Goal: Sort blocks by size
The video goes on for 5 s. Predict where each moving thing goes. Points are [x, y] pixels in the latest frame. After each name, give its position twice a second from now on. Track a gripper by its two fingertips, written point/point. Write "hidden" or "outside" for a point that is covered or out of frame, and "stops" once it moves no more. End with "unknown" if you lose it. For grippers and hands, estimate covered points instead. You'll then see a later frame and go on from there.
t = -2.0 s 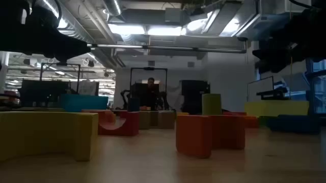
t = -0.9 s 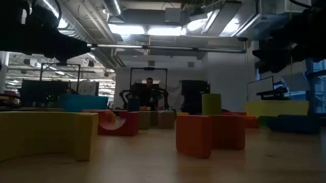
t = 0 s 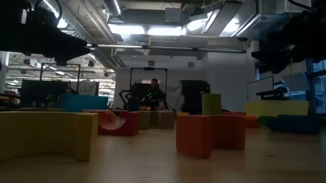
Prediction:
red rectangular block: [234, 117] [234, 117] [234, 117] [234, 117] [234, 117] [235, 112] [241, 90] [260, 82] hidden hidden hidden
robot's left gripper: [90, 52]/[87, 46] [90, 52]/[88, 47] [90, 53]/[88, 47] [90, 53]/[88, 47] [90, 53]/[88, 47] [90, 53]/[88, 47] [90, 53]/[88, 46] [90, 53]/[88, 46] [90, 52]/[88, 45] [93, 30]/[89, 23] [93, 55]/[86, 52]
robot's right gripper: [268, 38]/[253, 56] [262, 21]/[252, 40] [235, 67]/[237, 69] [230, 111]/[232, 109] [234, 121]/[235, 119] [233, 117]/[233, 116] [244, 92]/[244, 91] [266, 84]/[264, 83] [266, 84]/[264, 82] [258, 84]/[256, 82] [231, 78]/[231, 78]

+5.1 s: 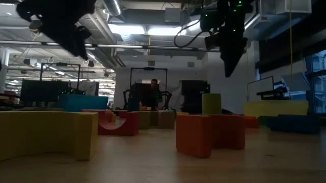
olive flat block: [41, 114] [41, 114] [41, 114] [41, 114] [52, 106] [80, 75] [84, 81] hidden hidden hidden hidden
robot's left gripper: [85, 61]/[77, 59] [54, 90]/[40, 89] [53, 106]/[38, 107] [48, 114]/[34, 117] [57, 110]/[49, 111] [79, 71]/[74, 73] [75, 81]/[73, 84] [78, 89]/[79, 94] stops
robot's right gripper: [229, 77]/[228, 78] [209, 69]/[208, 72] [197, 61]/[197, 66] [197, 61]/[197, 66] [197, 61]/[197, 66] [188, 57]/[186, 62] [181, 56]/[176, 61] [148, 67]/[148, 68] [128, 86]/[130, 85] [127, 87]/[133, 85] [126, 102]/[131, 99]

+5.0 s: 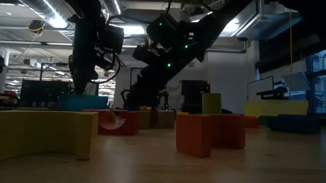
dark blue cylinder: [133, 109] [134, 109] [148, 93] [210, 62] [270, 57] hidden hidden hidden hidden hidden hidden
robot's left gripper: [78, 89]/[80, 94] [78, 89]/[80, 94] [79, 85]/[81, 90] [110, 72]/[115, 72] [123, 67]/[129, 65] [132, 56]/[136, 52] [132, 47]/[134, 40] [137, 60]/[130, 51] [127, 105]/[116, 106] [125, 129]/[114, 134] [137, 129]/[128, 134]
robot's right gripper: [126, 102]/[131, 99] [128, 106]/[131, 105] [143, 90]/[144, 90] [209, 60]/[208, 63] [267, 50]/[258, 55] outside outside outside outside outside/[312, 44] [325, 38]/[300, 39]

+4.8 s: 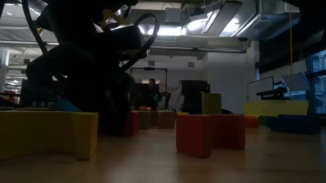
red arch block: [116, 124] [117, 115] [121, 77] [103, 65] [88, 78] hidden hidden hidden hidden hidden hidden
light green cylinder: [211, 112] [211, 112] [211, 112] [211, 112] [211, 112] [211, 112] [211, 112] [217, 118] [233, 123] [242, 124] [243, 124]
robot's left gripper: [132, 131]/[123, 136] [138, 128]/[134, 131] [152, 75]/[151, 71] [106, 72]/[108, 73] [89, 86]/[92, 89] [87, 88]/[93, 92] [93, 89]/[100, 92] stops
robot's right gripper: outside/[306, 42] [309, 28]/[286, 30] [307, 22]/[283, 26] [291, 3]/[270, 11] [263, 7]/[245, 17] [243, 36]/[224, 40] [223, 86]/[205, 84] [219, 96]/[201, 96] [216, 110]/[201, 108] [229, 115]/[221, 114] [231, 128]/[223, 125]

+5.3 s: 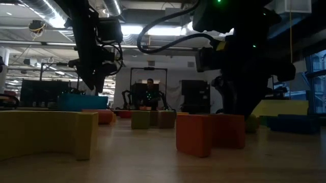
light green cylinder: [244, 124] [262, 88] [313, 73] hidden hidden hidden hidden hidden hidden hidden hidden
small orange block: hidden [247, 122] [247, 122] [247, 122] [247, 122] [247, 122] [247, 122] [246, 122] [242, 122] [242, 109] [249, 90]
robot's right gripper: [233, 130]/[227, 128] [270, 93]/[260, 93] outside outside outside [279, 92]/[258, 88] [260, 112]/[240, 107] [254, 120]/[234, 114] [249, 126]/[236, 121] [239, 110]/[230, 106] [254, 91]/[246, 89]

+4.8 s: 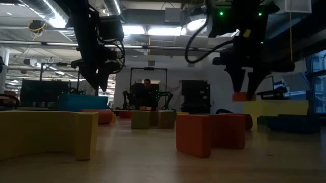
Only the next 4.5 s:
small orange block: [244, 97] [257, 81] [272, 92] hidden hidden hidden hidden hidden hidden hidden
dark green flat block: hidden hidden hidden hidden hidden hidden hidden hidden [171, 106] [224, 69]
robot's left gripper: [97, 89]/[104, 91] [97, 89]/[104, 91] [97, 89]/[104, 91] [97, 89]/[104, 91] [103, 88]/[110, 89] [104, 88]/[111, 89] [104, 88]/[111, 89] [104, 88]/[111, 89] [105, 88]/[111, 89] [115, 84]/[122, 85]
robot's right gripper: [249, 100]/[239, 97] [260, 84]/[255, 82] [275, 96]/[269, 92] [263, 91]/[259, 87] [200, 72]/[203, 75] [172, 94]/[175, 95] [168, 109]/[173, 108] [168, 119]/[171, 117] [177, 108]/[179, 107] [232, 67]/[231, 71]

